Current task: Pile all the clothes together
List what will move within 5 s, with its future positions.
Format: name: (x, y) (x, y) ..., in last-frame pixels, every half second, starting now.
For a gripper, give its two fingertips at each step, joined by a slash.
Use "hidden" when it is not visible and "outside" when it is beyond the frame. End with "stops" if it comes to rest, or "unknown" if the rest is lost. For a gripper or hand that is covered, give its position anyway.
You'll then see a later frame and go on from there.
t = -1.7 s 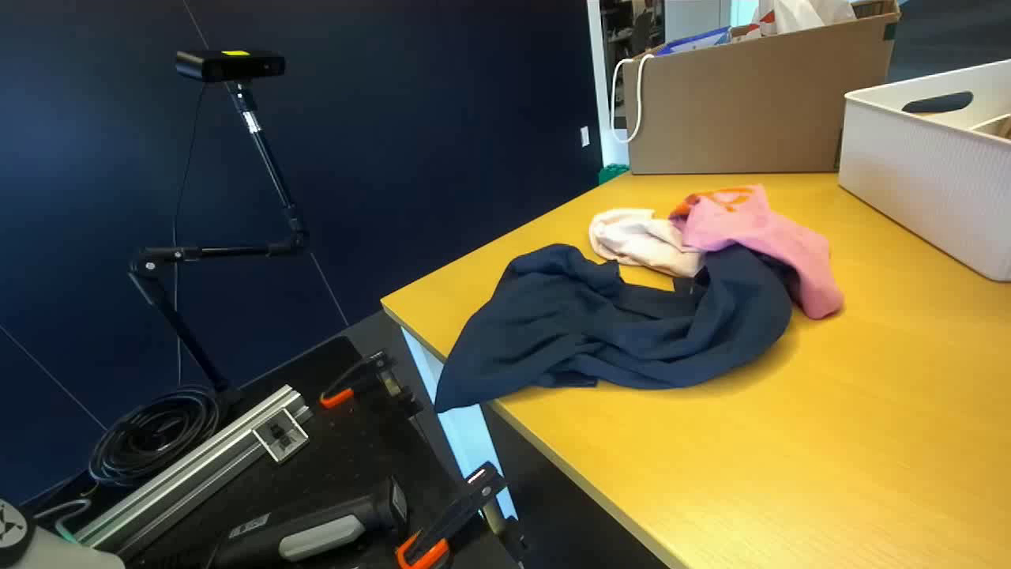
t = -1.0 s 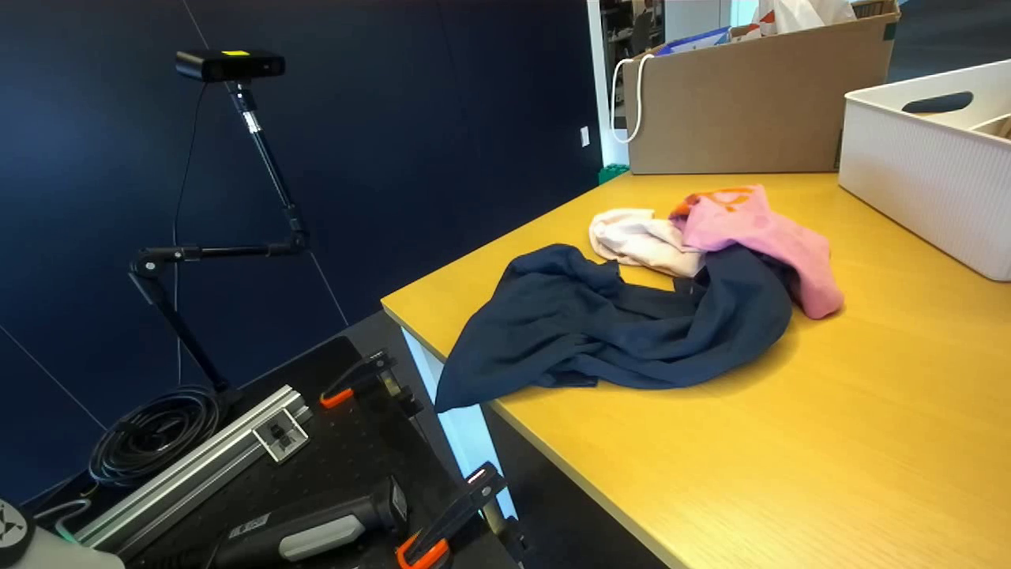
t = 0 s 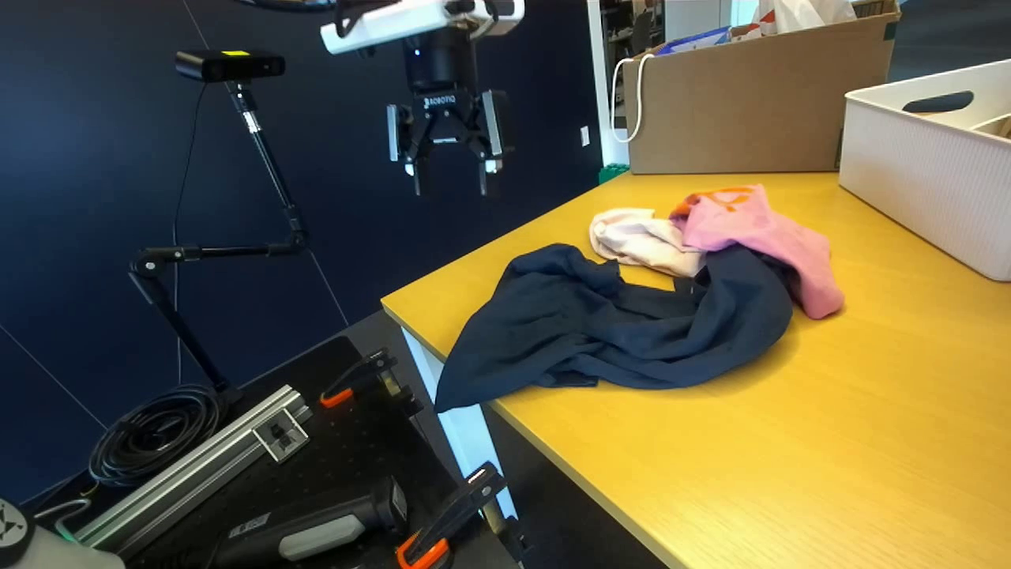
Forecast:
navy blue garment: (619, 326) (619, 326) (621, 325) (626, 322) (626, 311) (623, 273) (654, 203) (718, 221) (735, 290) (737, 312) (738, 309)
gripper: (488, 194)/(428, 194) (559, 273)/(500, 270) (577, 337)/(520, 335) (574, 323)/(545, 323) (558, 299)/(555, 299) (559, 200)/(556, 201) (629, 52)/(626, 54) (740, 90)/(735, 91) (747, 226)/(743, 225) (741, 308)/(734, 307) (758, 245)/(706, 242)

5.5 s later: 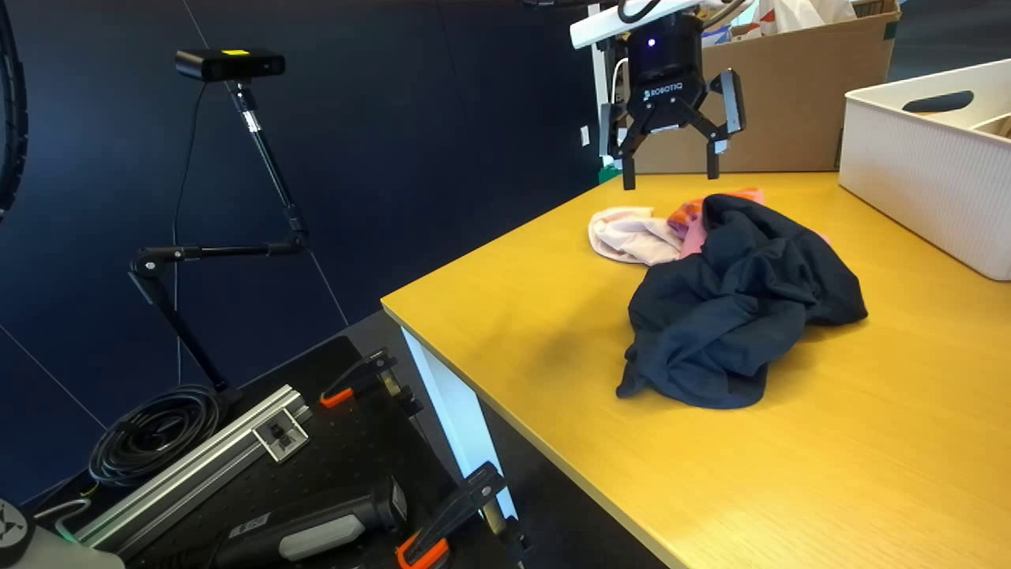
pale cream garment: (643, 237) (643, 237) (643, 237) (643, 237) (643, 237) (643, 237) (643, 238) (643, 239) (638, 239) (634, 235) (623, 220)
pink garment with orange print: (757, 247) (757, 247) (757, 247) (757, 247) (757, 247) (757, 247) (757, 247) (757, 247) (757, 247) (746, 244) (718, 236)
gripper: (712, 180)/(634, 190) (687, 221)/(617, 232) (682, 225)/(615, 239) (649, 192)/(596, 214) (660, 214)/(621, 239) (623, 206)/(602, 231) (616, 222)/(604, 243) (623, 243)/(614, 261) (622, 251)/(619, 258) (617, 248)/(616, 249) (608, 185)/(606, 187)

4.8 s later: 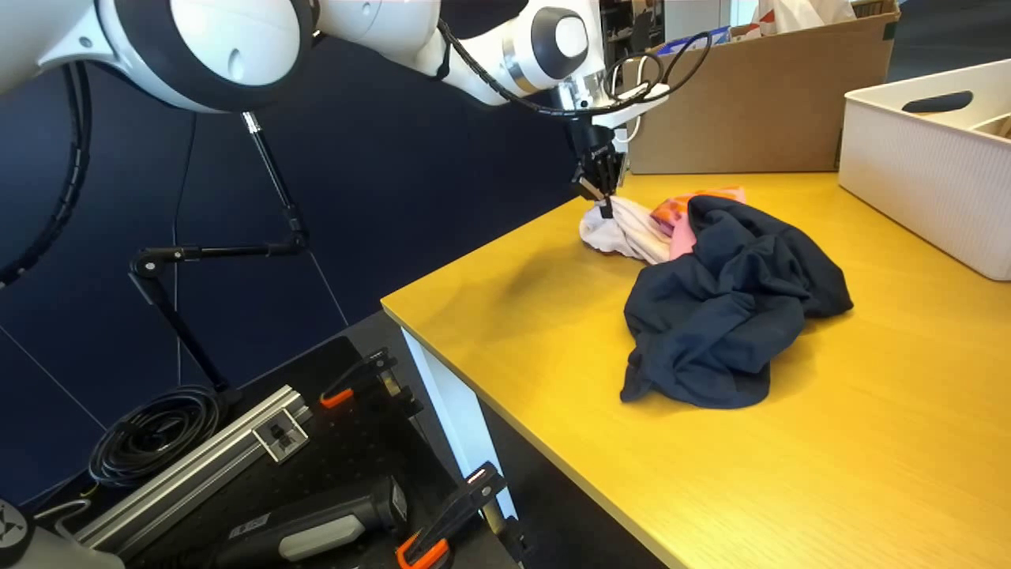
navy blue garment: (730, 302) (718, 297) (716, 299) (722, 310) (742, 335) (768, 351) (769, 350) (767, 338) stops
pale cream garment: (630, 231) (611, 203) (607, 198) (609, 204) (640, 220) (751, 307) (732, 337) (719, 330) (707, 328) stops
pink garment with orange print: (733, 242) (694, 227) (682, 220) (661, 230) (625, 264) (603, 283) stops
gripper: (612, 215)/(610, 216) (600, 154)/(597, 155) (606, 133)/(604, 135) (606, 127)/(603, 129) (691, 97)/(685, 101) (822, 176)/(815, 178) (728, 212)/(723, 213) (656, 269)/(652, 270) (649, 264)/(618, 271) (631, 207)/(570, 228) (613, 220)/(552, 242)

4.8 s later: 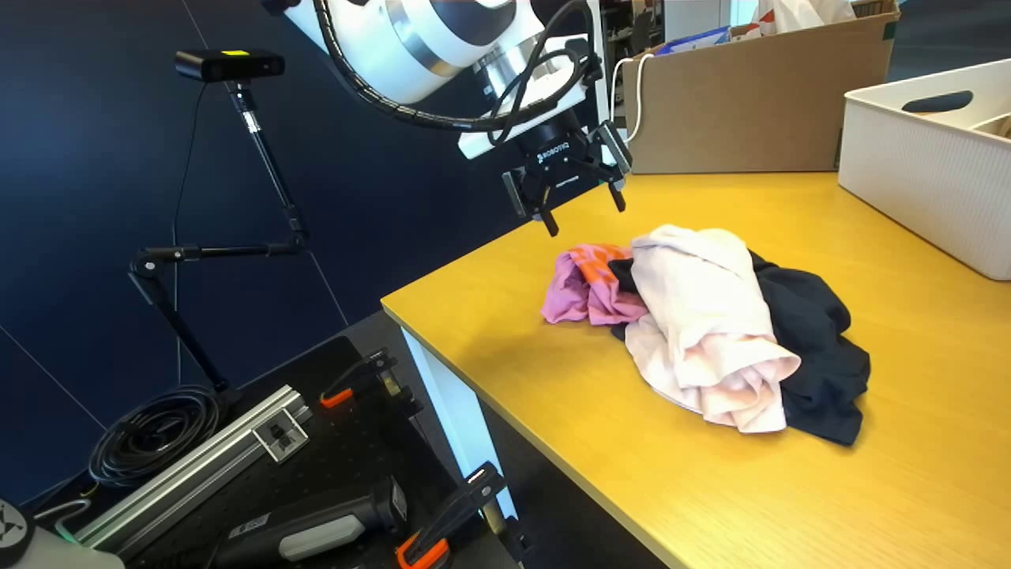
navy blue garment: (766, 333) (766, 333) (757, 330) (748, 326) (722, 317) (700, 316) (701, 338) (708, 356) stops
pale cream garment: (709, 329) (709, 329) (702, 326) (694, 323) (696, 317) (740, 331) (792, 355) (807, 365) stops
pink garment with orange print: (596, 284) (596, 284) (594, 282) (592, 278) (585, 242) (616, 234) (670, 283) (695, 326) (693, 326) (688, 326) (684, 332)
gripper: (620, 209)/(558, 232) (617, 241)/(559, 261) (621, 279)/(585, 290) (598, 273)/(592, 275) (591, 215)/(585, 217) (625, 187)/(616, 190) (732, 255)/(721, 257) (772, 337)/(758, 338) (759, 293)/(692, 301) (804, 235)/(692, 260) (789, 295)/(693, 311)

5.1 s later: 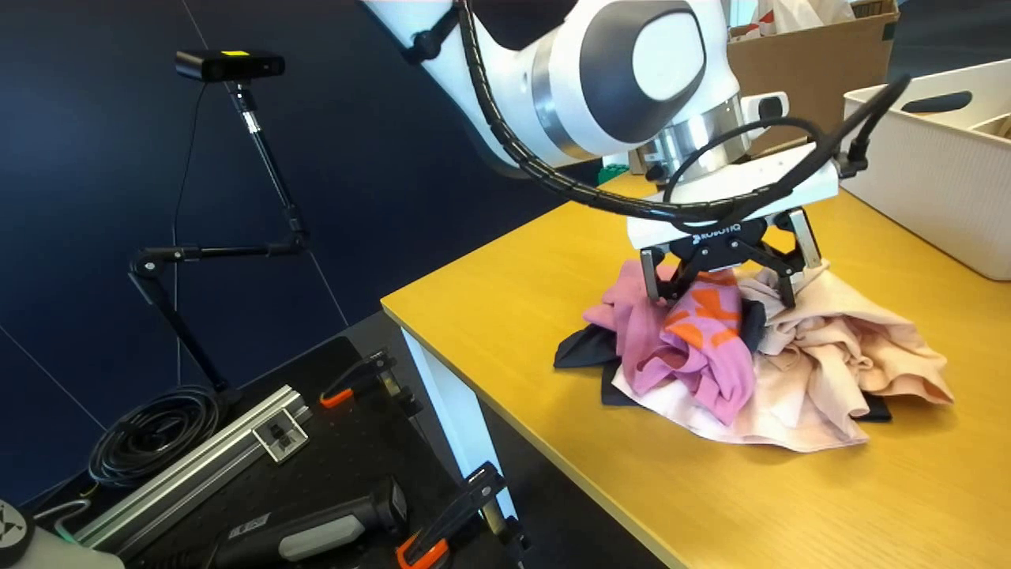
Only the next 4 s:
navy blue garment: (705, 352) (711, 356) (709, 343) (668, 309) (630, 278) (596, 266) (581, 276) (584, 286) (584, 287)
pale cream garment: (801, 364) (810, 369) (804, 351) (750, 309) (700, 259) (651, 237) (631, 249) (637, 260) (636, 258)
pink garment with orange print: (682, 337) (700, 339) (698, 327) (658, 278) (613, 210) (558, 190) (537, 223) (551, 252) (549, 252)
gripper: (784, 305)/(693, 322) (791, 337)/(710, 355) (760, 329)/(716, 341) (704, 276)/(702, 277) (657, 165)/(657, 165) (588, 174)/(588, 174) (557, 204)/(557, 204) (586, 246)/(584, 246) (596, 220)/(566, 233)

